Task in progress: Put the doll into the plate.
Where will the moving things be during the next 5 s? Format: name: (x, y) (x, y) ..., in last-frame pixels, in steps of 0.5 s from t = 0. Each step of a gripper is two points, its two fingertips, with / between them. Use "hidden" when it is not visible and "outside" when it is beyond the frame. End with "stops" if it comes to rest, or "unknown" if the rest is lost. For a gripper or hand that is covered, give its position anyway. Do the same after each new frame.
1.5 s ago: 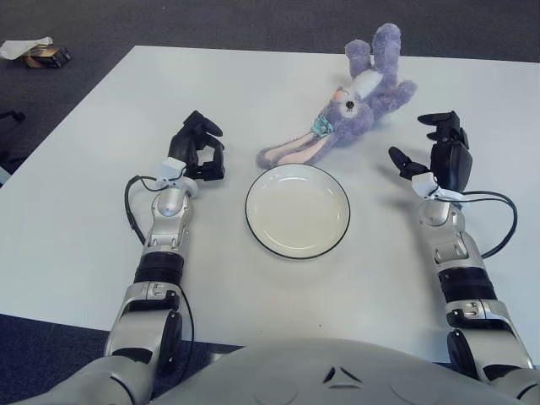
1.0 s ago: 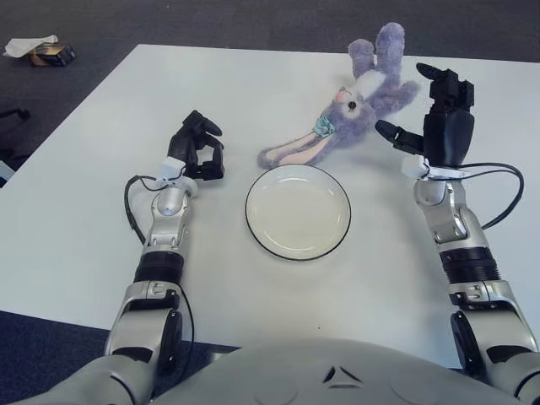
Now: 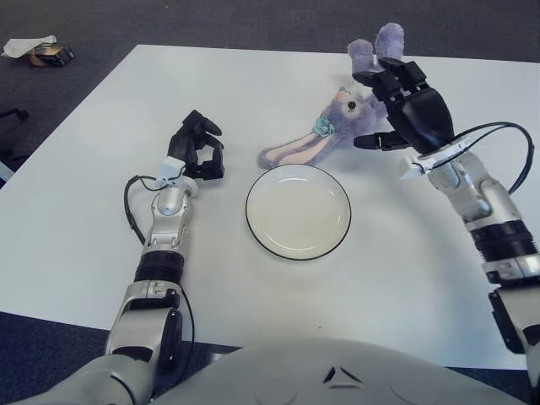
right gripper: (354, 143)/(353, 76) (357, 145)/(344, 82) (360, 147)/(336, 89) (363, 148)/(335, 95) (363, 147)/(335, 97) (359, 147)/(333, 98) (355, 142)/(332, 93) (352, 140)/(330, 92) (347, 139)/(327, 93) (350, 139)/(331, 97) (352, 139)/(335, 102)

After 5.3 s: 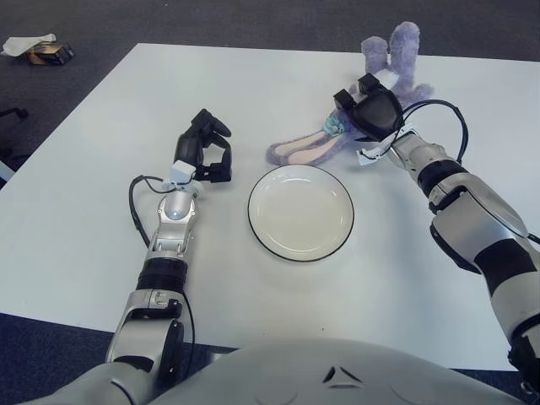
purple plush rabbit doll: (364, 105) (368, 104) (376, 100) (379, 85) (373, 69) (356, 65) (330, 90) (315, 124) (310, 155) (309, 177) (312, 189)
right gripper: (354, 139)/(337, 104) (361, 138)/(343, 102) (365, 129)/(354, 93) (363, 113)/(362, 75) (358, 97)/(360, 57) (349, 94)/(346, 48) (340, 117)/(321, 67) (336, 146)/(306, 99) (337, 168)/(300, 130) (341, 183)/(295, 154) (343, 194)/(295, 171)

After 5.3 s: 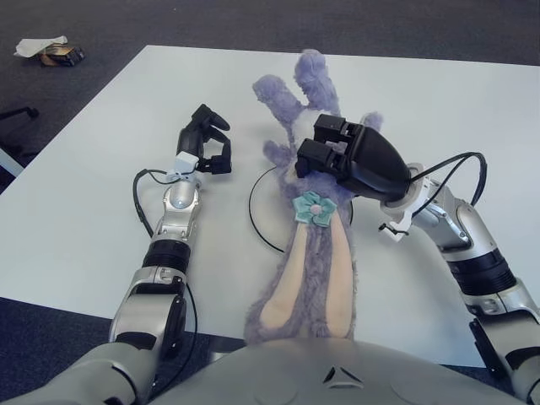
purple plush rabbit doll: (315, 191) (312, 194) (312, 198) (311, 198) (310, 196) (309, 194) (308, 194) (306, 194) (318, 200) (323, 198) (319, 199)
right gripper: (346, 197)/(299, 175) (346, 203)/(297, 180) (347, 211)/(298, 188) (347, 214)/(297, 195) (346, 214)/(295, 197) (345, 215)/(294, 198) (345, 214)/(292, 196) (345, 213)/(291, 192) (353, 232)/(300, 191) (392, 226)/(317, 184) (404, 224)/(316, 182)

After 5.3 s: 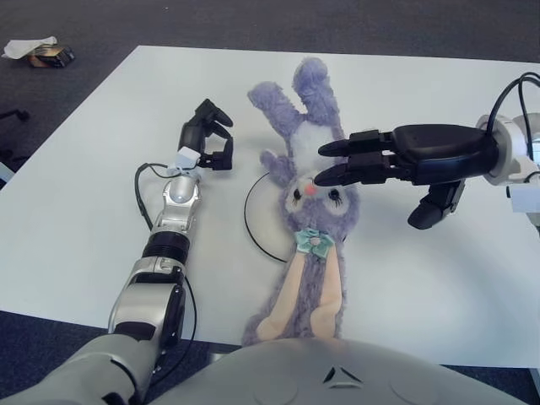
right gripper: (411, 224)/(315, 181) (433, 213)/(326, 160) (447, 157)/(352, 102) (438, 133)/(358, 98) (434, 108)/(372, 98) (427, 98)/(384, 109) (418, 103)/(390, 126) (407, 116)/(389, 141) (407, 120)/(390, 142) (409, 122)/(395, 138) (405, 127)/(400, 132)

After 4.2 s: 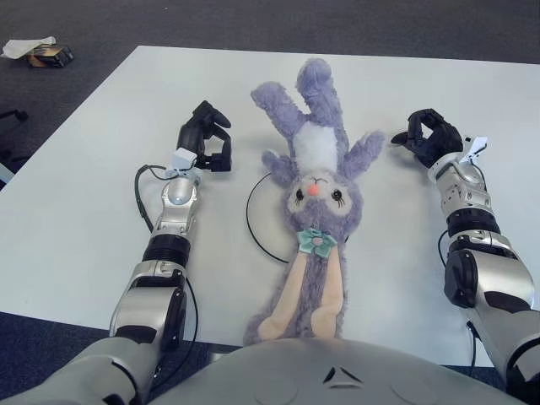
left gripper: (228, 139)/(230, 127) (226, 142)/(230, 132) (224, 145)/(230, 137) (223, 147)/(231, 140) (224, 149)/(231, 141) (223, 149)/(230, 142) (219, 150)/(226, 142) (220, 151)/(227, 142) (222, 151)/(230, 142) (223, 145)/(231, 137) (223, 134)/(231, 127)
right gripper: (412, 119)/(391, 141) (408, 124)/(397, 135) (403, 129)/(403, 129) (395, 132)/(402, 124) (383, 133)/(389, 122) (375, 140)/(379, 129) (380, 142)/(381, 130) (383, 150)/(385, 133) (384, 157)/(388, 143) (388, 157)/(390, 152) (388, 156)/(390, 152)

